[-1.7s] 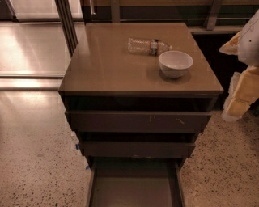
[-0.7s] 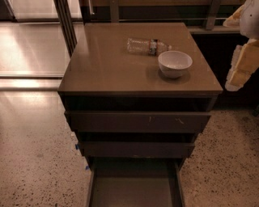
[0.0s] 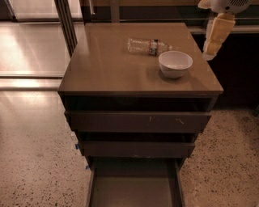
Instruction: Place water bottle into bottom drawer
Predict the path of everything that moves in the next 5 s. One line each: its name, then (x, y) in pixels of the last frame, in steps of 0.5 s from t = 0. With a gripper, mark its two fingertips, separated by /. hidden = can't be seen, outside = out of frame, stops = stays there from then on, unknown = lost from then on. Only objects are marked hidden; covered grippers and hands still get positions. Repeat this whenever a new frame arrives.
robot gripper with yellow fingers: (208, 58)/(200, 6) (192, 49)/(188, 3) (177, 40)/(176, 1) (172, 41)/(172, 3) (168, 42)/(168, 5) (161, 46)/(163, 8) (155, 49)/(158, 10) (150, 53)/(155, 14) (149, 58)/(154, 21) (148, 63)/(153, 28) (147, 65)/(153, 32)

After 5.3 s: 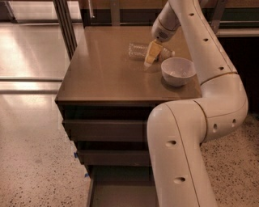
clear plastic water bottle: (150, 52) (150, 52) (150, 52) (149, 55) (148, 56) (149, 55) (148, 55) (145, 55) (140, 51) (135, 48) (137, 46)
robot gripper with yellow fingers: (147, 65)/(153, 32) (146, 67)/(153, 35) (144, 71)/(151, 41) (144, 69)/(148, 45) (144, 66)/(148, 49) (144, 63)/(147, 52) (143, 63)/(146, 52) (141, 63)/(143, 51) (136, 61)/(137, 48) (131, 58)/(131, 44) (133, 57)/(132, 42)

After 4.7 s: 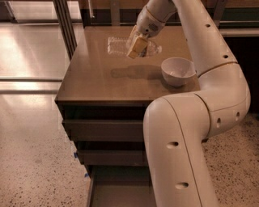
clear plastic water bottle: (133, 47) (138, 46) (143, 45) (150, 46) (153, 62) (153, 80) (152, 86) (153, 93) (155, 110) (156, 125) (158, 134)
robot gripper with yellow fingers: (130, 57)/(129, 43) (135, 56)/(134, 42) (139, 56)/(138, 41) (147, 58)/(146, 42) (149, 72)/(149, 57) (146, 90)/(149, 75) (145, 95)/(148, 80) (145, 103)/(149, 87) (146, 118)/(151, 102) (147, 131)/(154, 117) (149, 139)/(157, 127)

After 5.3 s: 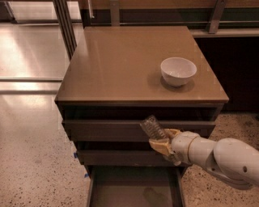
clear plastic water bottle: (160, 139) (158, 143) (156, 154) (160, 170) (166, 182) (165, 183) (163, 182) (160, 181) (155, 181) (155, 183) (157, 185)
robot gripper with yellow fingers: (151, 143)/(160, 131) (149, 146)/(158, 134) (146, 157)/(155, 146) (151, 171)/(162, 162) (157, 182)/(168, 174) (156, 183)/(167, 175) (154, 182)/(165, 175) (152, 181)/(162, 175) (149, 181)/(159, 177) (148, 182)/(159, 179) (149, 184)/(160, 181)

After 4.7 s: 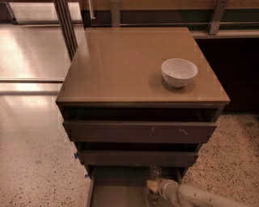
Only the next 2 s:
clear plastic water bottle: (155, 184) (157, 186) (159, 187) (161, 188) (163, 190)
robot gripper with yellow fingers: (148, 183)/(159, 180) (150, 185)/(161, 182) (152, 186)/(163, 184) (154, 187)/(165, 185) (156, 189)/(168, 186)

